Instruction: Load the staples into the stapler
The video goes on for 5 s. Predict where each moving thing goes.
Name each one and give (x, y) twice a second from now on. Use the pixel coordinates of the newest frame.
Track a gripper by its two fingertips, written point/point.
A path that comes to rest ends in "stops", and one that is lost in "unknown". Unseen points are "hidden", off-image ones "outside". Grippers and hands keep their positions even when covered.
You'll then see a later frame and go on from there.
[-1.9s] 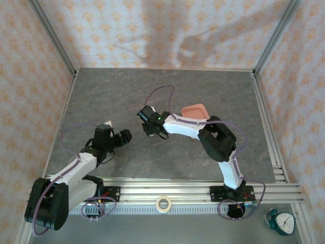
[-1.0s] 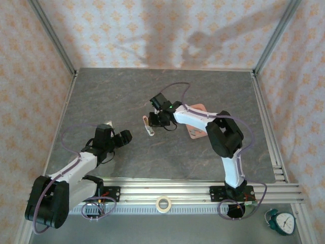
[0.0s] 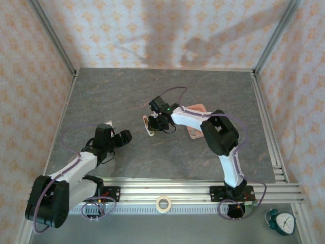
robot's right gripper: (150, 129)/(152, 129) (150, 128)/(151, 128) (150, 128)/(152, 129) (149, 129)/(152, 129) (149, 130)/(152, 130) (150, 129)/(151, 129) (150, 128)/(151, 128) (150, 128)/(151, 128) (157, 137)/(158, 137) (159, 140)/(161, 140) (163, 139)/(167, 140)

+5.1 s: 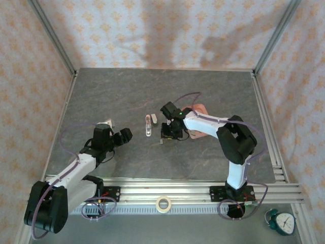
robot's left gripper: (118, 137)/(130, 132) (118, 137)/(130, 132) (118, 138)/(129, 133) (118, 137)/(129, 133) (117, 137)/(129, 133) (117, 137)/(129, 133) (117, 137)/(129, 133) (124, 136)/(136, 133) (133, 134)/(144, 132) (141, 132)/(150, 131) (146, 132)/(154, 131)
robot's right gripper: (164, 137)/(167, 137) (159, 137)/(164, 136) (159, 138)/(164, 138) (159, 141)/(164, 140) (160, 139)/(164, 139) (160, 140)/(163, 139) (161, 139)/(163, 139) (167, 131)/(168, 131) (172, 133)/(173, 133) (173, 133)/(174, 133) (174, 133)/(176, 133)

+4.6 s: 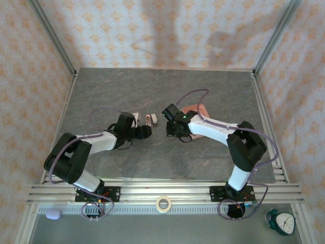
robot's left gripper: (142, 132)/(151, 131) (147, 133)/(155, 132) (146, 131)/(156, 130) (126, 130)/(139, 127) (114, 135)/(128, 131) stops
robot's right gripper: (173, 132)/(174, 132) (174, 133)/(176, 133) (174, 132)/(175, 132) (159, 125)/(160, 125) (150, 128)/(152, 127) stops

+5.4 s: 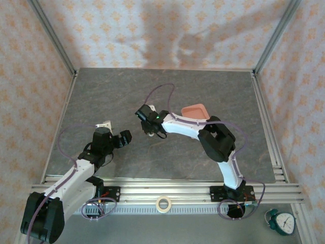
robot's left gripper: (114, 137)/(128, 133) (115, 137)/(129, 133) (118, 137)/(131, 133) (118, 137)/(131, 133) (118, 137)/(131, 133) (118, 137)/(131, 133) (119, 134)/(133, 131) (129, 123)/(141, 120) (139, 116)/(149, 117) (148, 115)/(156, 117) (151, 115)/(158, 118)
robot's right gripper: (148, 126)/(152, 125) (150, 125)/(154, 124) (152, 125)/(156, 125) (151, 128)/(156, 128) (150, 126)/(155, 126) (150, 128)/(155, 128) (150, 128)/(155, 128) (157, 126)/(162, 126) (159, 128)/(164, 129) stops

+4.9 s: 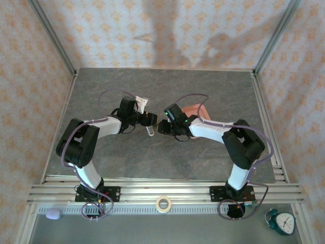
robot's left gripper: (150, 115)/(158, 118) (153, 117)/(159, 120) (153, 121)/(158, 124) (144, 122)/(153, 124) (132, 131)/(142, 130) stops
robot's right gripper: (160, 129)/(165, 130) (160, 130)/(165, 131) (160, 132)/(165, 132) (157, 127)/(162, 129) (150, 120)/(155, 122) (151, 128)/(155, 130) (151, 129)/(155, 130) (152, 130)/(154, 130) (151, 128)/(156, 129) (152, 129)/(156, 129) (153, 132)/(156, 132)

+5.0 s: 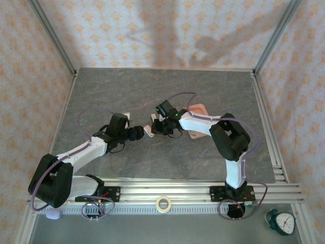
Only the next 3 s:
robot's left gripper: (131, 132)/(142, 131) (121, 124)/(137, 123) (95, 113)/(116, 112) (94, 119)/(113, 118) (94, 113)/(112, 111) stops
robot's right gripper: (154, 132)/(156, 132) (158, 120)/(165, 121) (190, 107)/(207, 109) (218, 111)/(236, 117) (221, 113)/(239, 118) (220, 112)/(237, 116) (220, 112)/(236, 116)

